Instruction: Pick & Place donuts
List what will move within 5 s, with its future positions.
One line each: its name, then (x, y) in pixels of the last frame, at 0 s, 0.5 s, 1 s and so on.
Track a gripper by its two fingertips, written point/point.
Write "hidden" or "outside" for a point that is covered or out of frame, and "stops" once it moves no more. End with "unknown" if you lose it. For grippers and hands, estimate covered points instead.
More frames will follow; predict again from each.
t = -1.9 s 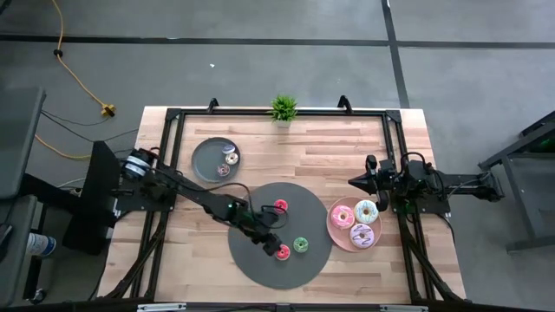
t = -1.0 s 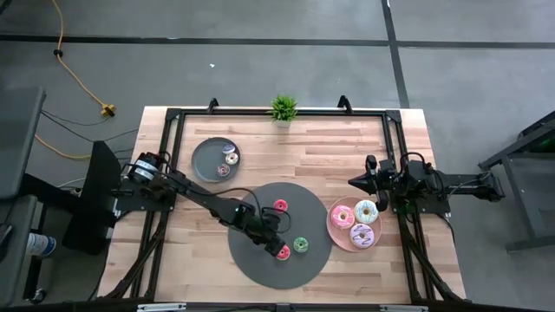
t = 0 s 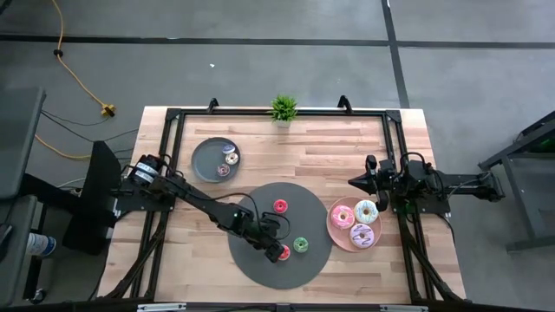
small red donut: (283, 252) (288, 257) (293, 260) stops
robot's left gripper: (274, 245)/(281, 252) (278, 249)/(285, 256) (278, 252)/(285, 259) (283, 253)/(290, 260) (283, 252)/(292, 261) (286, 255)/(294, 265) (286, 254)/(294, 264) (286, 254)/(294, 263) (285, 254)/(294, 264) (285, 255)/(294, 263) (288, 260)/(297, 268)

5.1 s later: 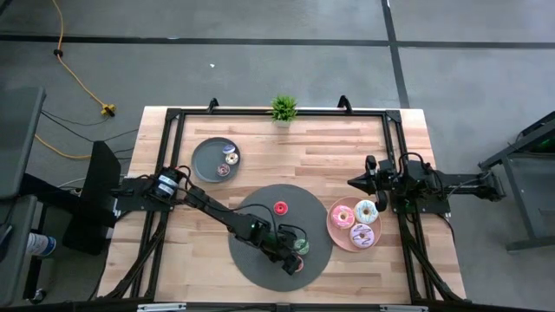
small red donut: (296, 263) (296, 264) (297, 264) (296, 264) (295, 263) (292, 256) (273, 228) (244, 206) (222, 184) (212, 169) (211, 167)
robot's left gripper: (287, 259)/(297, 268) (287, 260)/(296, 269) (288, 261)/(294, 266) (289, 260)/(292, 264) (289, 262)/(291, 264) (288, 256)/(290, 258) (269, 226)/(271, 228) (238, 204)/(241, 206) (217, 184)/(220, 185) (209, 168)/(212, 168) (206, 169)/(209, 169)

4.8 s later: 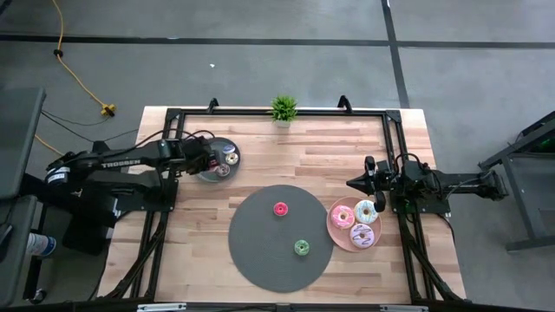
robot's left gripper: (206, 166)/(209, 166) (206, 172)/(209, 172) (205, 175)/(210, 174) (206, 170)/(216, 168) (222, 164)/(230, 165) (245, 180)/(249, 184) (255, 201)/(259, 205) (272, 199)/(277, 203) (272, 199)/(278, 203) (272, 202)/(277, 207) (276, 208)/(281, 213)

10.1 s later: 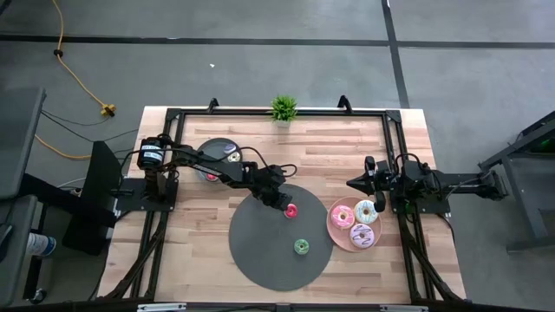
small pink-red donut: (290, 211) (290, 211) (289, 209) (289, 209) (289, 209) (289, 209) (290, 211) (292, 213) (294, 213) (290, 198) (271, 180)
robot's left gripper: (286, 208)/(286, 208) (287, 208)/(287, 208) (290, 206)/(290, 206) (285, 205)/(286, 205) (282, 202)/(288, 207) (284, 205)/(290, 209) (286, 210)/(292, 213) (287, 211)/(290, 213) (289, 212)/(289, 212) (289, 202)/(289, 202) (262, 170)/(262, 170)

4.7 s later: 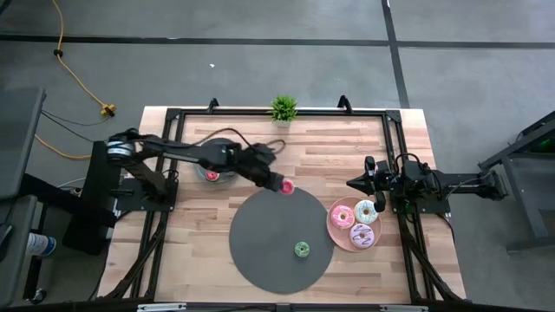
small pink-red donut: (286, 186) (257, 175) (228, 164) (212, 159) (217, 162) (221, 164) stops
robot's left gripper: (281, 187)/(281, 187) (245, 164)/(245, 164) (219, 157)/(219, 157) (208, 160)/(208, 160) (217, 165)/(217, 165) (218, 166)/(219, 166) (214, 167)/(223, 166) (208, 157)/(217, 155) (219, 159)/(227, 160) (233, 173)/(239, 177) (257, 198)/(260, 206)

